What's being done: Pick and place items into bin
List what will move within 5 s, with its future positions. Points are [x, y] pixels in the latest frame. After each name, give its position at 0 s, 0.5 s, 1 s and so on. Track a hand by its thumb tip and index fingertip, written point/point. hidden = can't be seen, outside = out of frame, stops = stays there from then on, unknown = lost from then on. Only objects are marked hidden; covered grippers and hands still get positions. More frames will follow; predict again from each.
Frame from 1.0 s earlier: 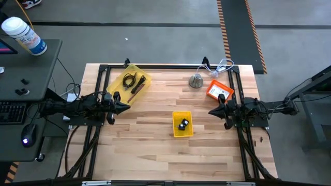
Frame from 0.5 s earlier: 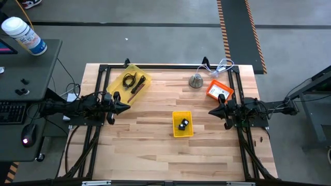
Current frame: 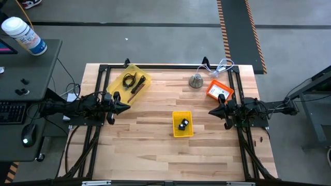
human hand: outside outside outside outside outside [18, 129]/[27, 125] [20, 128]/[29, 125] [24, 127]/[33, 125] [27, 126]/[36, 125] stops

